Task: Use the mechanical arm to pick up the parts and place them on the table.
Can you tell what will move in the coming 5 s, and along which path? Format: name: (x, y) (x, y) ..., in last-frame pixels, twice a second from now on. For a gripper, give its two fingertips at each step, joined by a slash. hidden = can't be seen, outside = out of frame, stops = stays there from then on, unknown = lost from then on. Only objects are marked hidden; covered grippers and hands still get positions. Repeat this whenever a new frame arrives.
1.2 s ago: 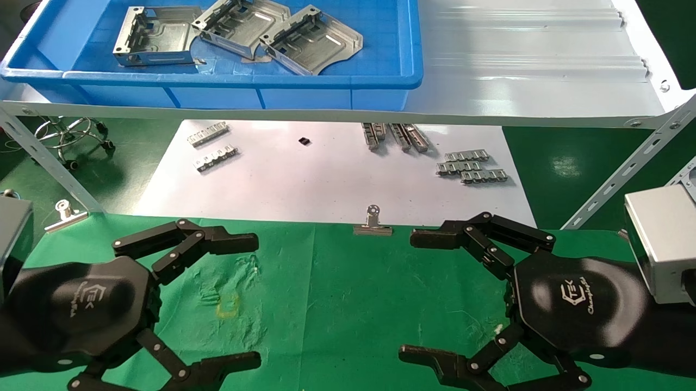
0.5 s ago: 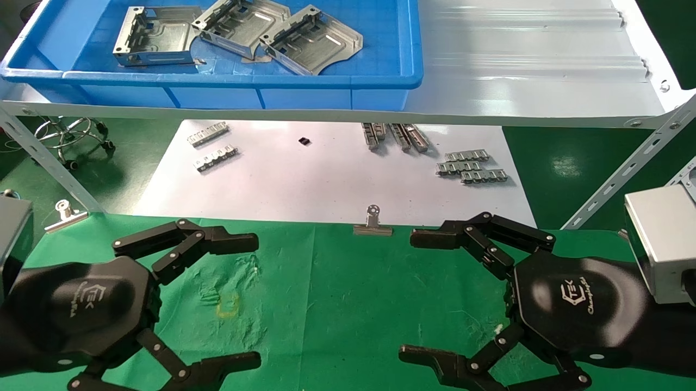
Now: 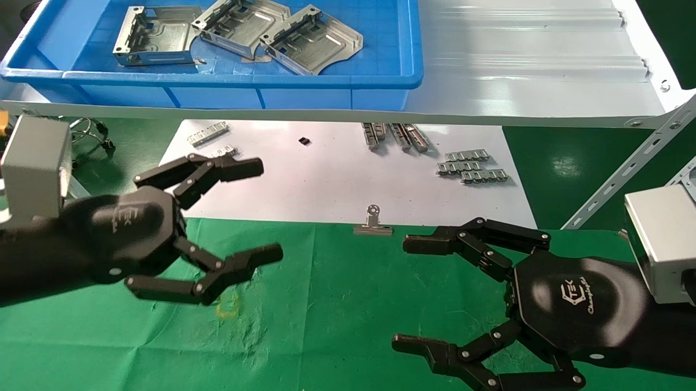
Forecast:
silver metal bracket: (241, 24) (241, 24) (241, 24) (241, 24) (241, 24) (241, 22) (237, 14) (224, 4) (230, 24) (242, 85) (219, 233)
robot's left gripper: (277, 234)/(260, 166) (272, 86)/(239, 44) (247, 6)/outside (227, 7)/outside (232, 16)/outside (228, 16)/(202, 0) (218, 6)/(209, 0) outside outside (225, 31)/(222, 22) (222, 195)/(222, 186)
robot's right gripper: (439, 332)/(440, 252) (429, 312)/(430, 265) (425, 295)/(426, 279) (425, 289)/(425, 285) stops

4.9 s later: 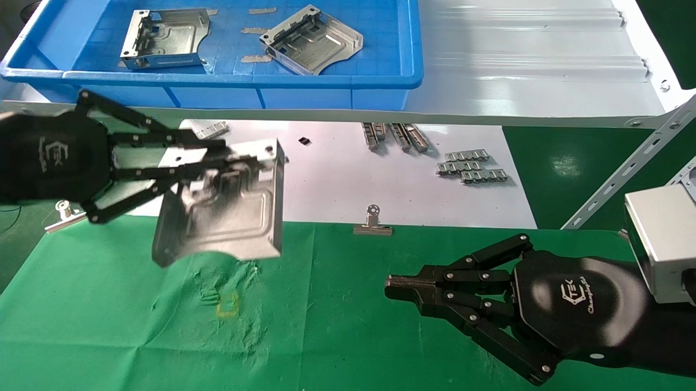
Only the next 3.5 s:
silver metal bracket: (221, 201) (211, 359) (210, 338) (219, 319) stops
robot's left gripper: (221, 156)/(220, 147) (220, 300)/(221, 292) (216, 303)/(217, 296) (223, 289)/(224, 283) (224, 288)/(225, 282) (227, 279)/(227, 260) (241, 283)/(237, 238) (250, 290)/(243, 229)

